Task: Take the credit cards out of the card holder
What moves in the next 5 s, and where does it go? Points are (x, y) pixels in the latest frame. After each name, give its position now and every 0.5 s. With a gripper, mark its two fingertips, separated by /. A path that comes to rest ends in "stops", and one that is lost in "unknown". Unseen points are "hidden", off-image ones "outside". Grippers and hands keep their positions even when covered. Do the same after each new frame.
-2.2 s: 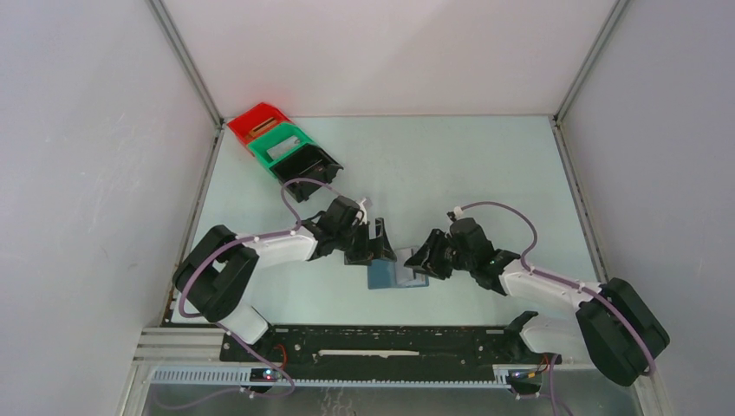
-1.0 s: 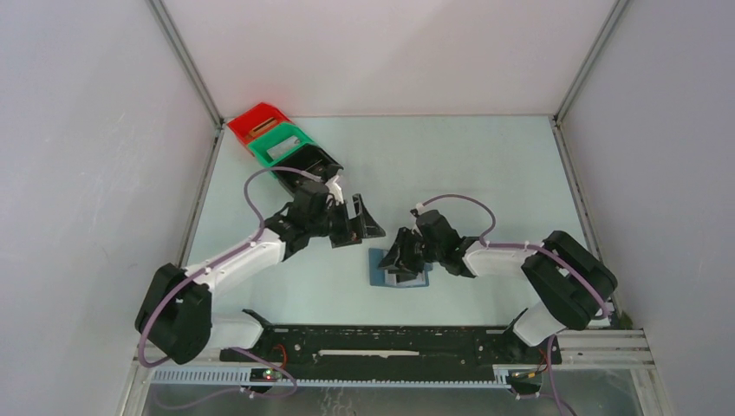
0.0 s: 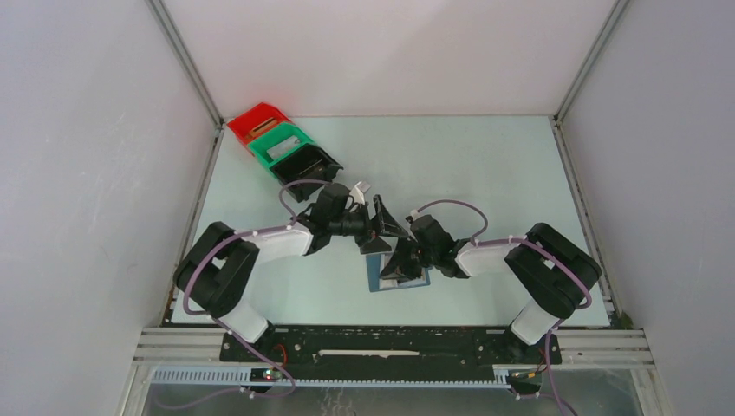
robot's left gripper: (392, 247)/(407, 234) (390, 255)/(406, 241) (393, 256)/(409, 243) (392, 250)/(407, 239) (381, 246)/(397, 234) (377, 238)/(392, 226) (401, 249)/(419, 241) (399, 262)/(417, 253) (393, 264)/(405, 256) (390, 264)/(401, 256) (378, 257)/(392, 251)
robot's right gripper: (381, 275)/(382, 276) (382, 278)/(384, 279) (388, 279)/(393, 281) (382, 274)/(387, 276) (381, 269)/(385, 271) (390, 252)/(397, 255) (438, 242)/(443, 247) (430, 258)/(432, 259) (415, 259)/(415, 260) stops

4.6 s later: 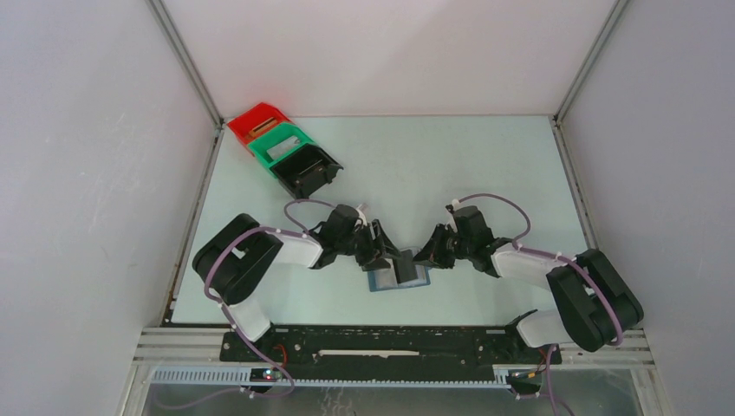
robot's left gripper: (390, 264)/(402, 255) (376, 256)/(391, 251) (378, 260)/(390, 256) (388, 270)/(398, 266) (395, 269)/(402, 265) (395, 266)/(395, 266) (374, 265)/(374, 265) (342, 225)/(342, 225) (304, 166)/(304, 166) (306, 156)/(306, 156) (299, 165)/(299, 165)
robot's right gripper: (413, 260)/(413, 260) (413, 260)/(413, 260) (411, 259)/(411, 259) (412, 259)/(412, 259) (413, 259)/(413, 259) (414, 259)/(414, 259) (413, 259)/(413, 259) (416, 259)/(419, 261) (419, 255)/(425, 259) stops

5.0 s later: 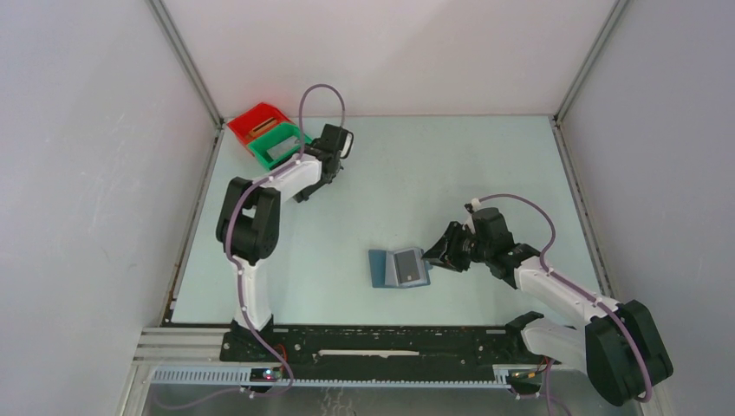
robot's left gripper: (300, 167)/(300, 167) (299, 166)/(305, 171) (326, 167)/(341, 170) (395, 240)/(406, 240) (401, 255)/(411, 252) (395, 266)/(404, 263) (395, 269)/(402, 266) (394, 269)/(400, 265) (392, 267)/(398, 264) (388, 268)/(395, 265) (374, 258)/(382, 255)
robot's right gripper: (424, 256)/(431, 260) (424, 255)/(431, 259) (420, 260)/(426, 263) (416, 258)/(421, 260) (416, 258)/(418, 259) (415, 261)/(417, 261) (413, 260)/(414, 260) (415, 260)/(417, 261) (413, 264)/(415, 264) (410, 265)/(413, 266) (390, 268)/(394, 269)

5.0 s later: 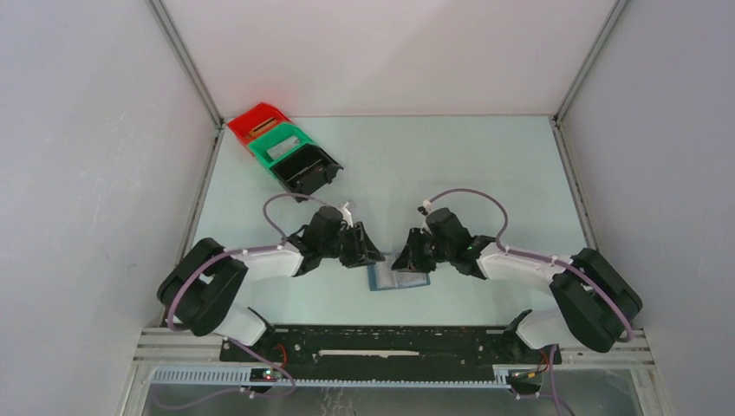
dark grey credit card: (400, 265) (387, 270) stops
robot's left gripper: (376, 260)/(383, 257) (364, 253)/(373, 250) (386, 255)/(394, 253) (382, 267)/(389, 264) (378, 264)/(385, 260) (378, 264)/(385, 260) (385, 258)/(393, 255) (394, 265)/(402, 261) stops
robot's right gripper: (393, 267)/(396, 268) (379, 270)/(385, 272) (398, 258)/(402, 260) (397, 261)/(401, 263) (390, 266)/(393, 267) (400, 265)/(402, 266) (411, 257)/(414, 258) stops

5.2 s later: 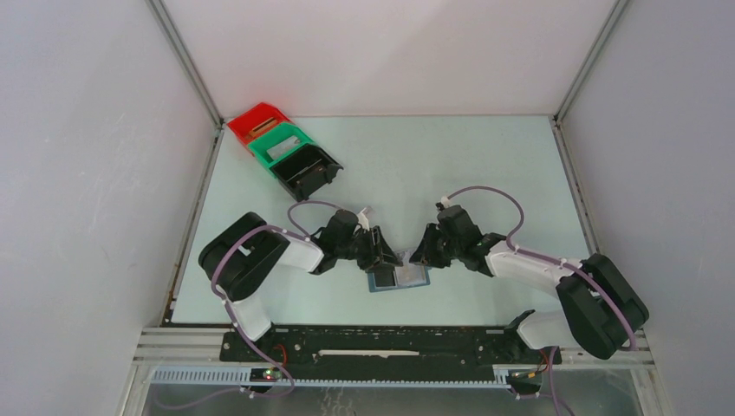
white credit card: (405, 267) (403, 267) (400, 267) (380, 255) (359, 244) (326, 209) (288, 160) hidden hidden hidden hidden
robot's left gripper: (395, 267)/(402, 263) (395, 267)/(402, 263) (396, 267)/(396, 267) (392, 265)/(392, 265) (363, 255)/(363, 255) (320, 205)/(320, 205) (281, 157)/(281, 157) (269, 142)/(269, 142) (271, 141)/(271, 141) (272, 144)/(272, 144) (278, 156)/(278, 156)
robot's right gripper: (411, 260)/(414, 261) (409, 261)/(412, 262) (408, 260)/(411, 261) (408, 260)/(411, 261) (407, 260)/(409, 261) (410, 260)/(413, 261) (409, 260)/(415, 262) (415, 260)/(421, 262) (421, 250)/(428, 253) (449, 224)/(456, 229) (462, 227)/(469, 233)

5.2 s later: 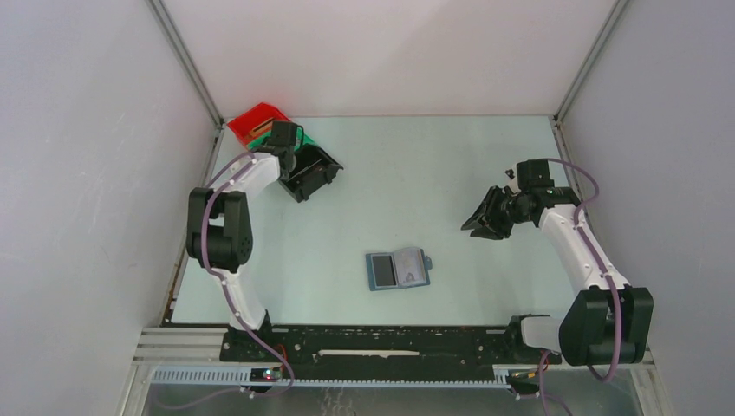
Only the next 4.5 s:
robot's left gripper: (279, 158)/(278, 157) (284, 160)/(279, 149) (279, 137)/(277, 125) (333, 192)/(340, 184) (371, 250)/(379, 247) (374, 264)/(380, 262) (373, 260)/(380, 258) (378, 263)/(385, 261) (378, 261)/(385, 259) (388, 264)/(395, 262)
robot's right gripper: (465, 227)/(472, 233) (465, 228)/(472, 233) (463, 227)/(470, 233) (422, 258)/(429, 260) (398, 271)/(401, 272) (394, 267)/(397, 268) (394, 266)/(396, 267) (396, 266)/(398, 266) (400, 265)/(402, 266) (402, 263)/(405, 264)

